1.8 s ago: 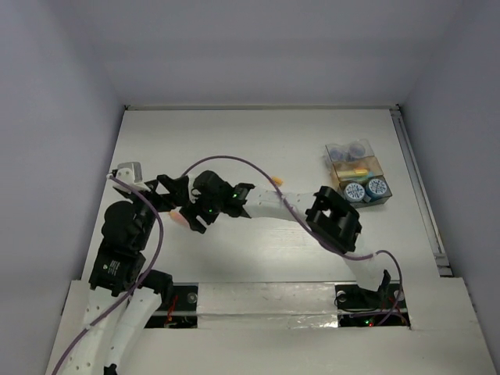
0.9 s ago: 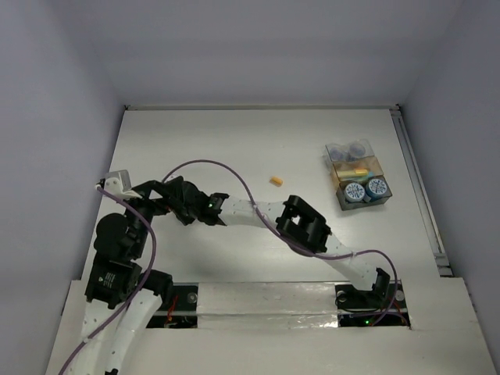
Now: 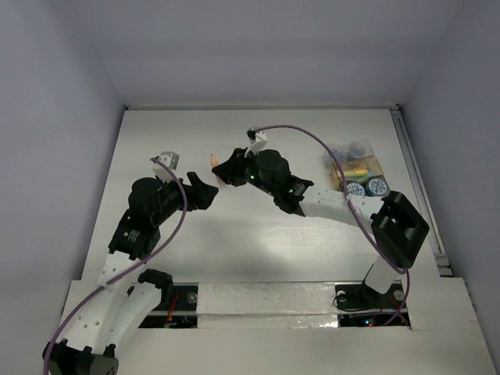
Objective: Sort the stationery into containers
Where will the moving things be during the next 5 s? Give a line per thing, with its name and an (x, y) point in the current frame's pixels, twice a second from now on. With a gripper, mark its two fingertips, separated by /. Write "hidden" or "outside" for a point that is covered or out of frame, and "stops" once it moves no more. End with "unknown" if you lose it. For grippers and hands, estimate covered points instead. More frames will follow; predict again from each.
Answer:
orange highlighter body: (218, 172) (206, 175) (201, 178) stops
robot's left gripper: (196, 186)/(216, 188) (200, 186)/(214, 188) (203, 187)/(207, 188) (208, 191)/(211, 191) (201, 186)/(204, 186) stops
robot's right gripper: (214, 167)/(218, 166) (202, 173)/(206, 172) (196, 179)/(199, 178) (205, 182)/(210, 180) (230, 177)/(241, 175) (252, 199)/(273, 200) (258, 186)/(278, 189) (261, 178)/(282, 180) (265, 175)/(280, 175) (259, 174)/(278, 172) (262, 178)/(282, 177)

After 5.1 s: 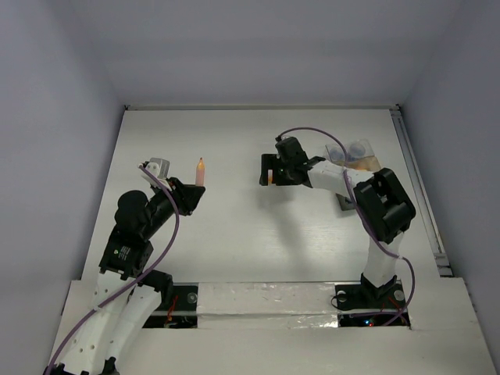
orange highlighter body: (200, 176) (200, 176) (200, 176) (205, 177) (219, 183) (226, 185) (226, 182) stops
orange highlighter cap: (273, 180) (272, 180) (270, 177) (268, 181) (253, 158) (236, 146) (228, 151) (228, 153) (226, 154) (222, 154) (222, 159)
robot's left gripper: (200, 186)/(203, 186) (200, 186)/(203, 186) (200, 186)/(203, 186) (201, 186)/(204, 187) (219, 193)/(221, 193) (228, 194)/(229, 195) (226, 190)/(227, 191) stops
robot's right gripper: (261, 181)/(281, 181) (256, 177)/(275, 177) (260, 173)/(273, 173) (265, 174)/(269, 174) (244, 147)/(246, 147) (230, 144)/(231, 143) (225, 146)/(226, 145) (226, 149)/(226, 148) (224, 154)/(224, 152) (218, 153)/(218, 152) (219, 160)/(219, 158)

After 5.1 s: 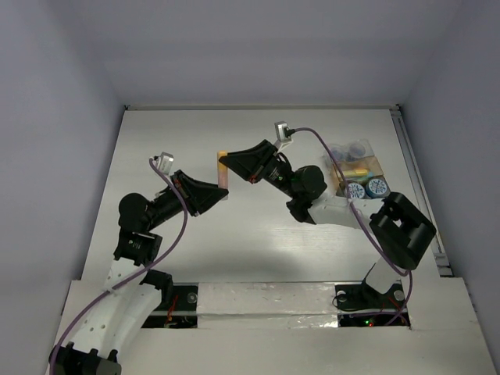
orange highlighter body: (223, 181) (226, 186) (229, 185) (230, 175) (233, 229) (232, 231) (232, 231) (287, 201) (355, 163) (351, 171) (350, 173)
orange highlighter cap: (223, 159) (226, 165) (233, 167) (241, 164) (226, 217) (224, 220) hidden hidden hidden hidden (360, 171)
robot's left gripper: (225, 186)/(226, 187) (228, 191)/(229, 192) (229, 193)/(230, 194) (225, 178)/(226, 179) (210, 181)/(220, 189) (198, 178)/(214, 186) (175, 175)/(199, 178) (180, 179)/(207, 184) (189, 182)/(215, 190) stops
robot's right gripper: (219, 160)/(219, 158) (222, 167)/(222, 166) (231, 175)/(231, 174) (237, 176)/(238, 175) (280, 140)/(280, 140) (233, 207)/(246, 202) (222, 223)/(225, 221) (294, 167)/(298, 167) (367, 147)/(371, 151) (365, 158)/(367, 162) (362, 145)/(372, 161)

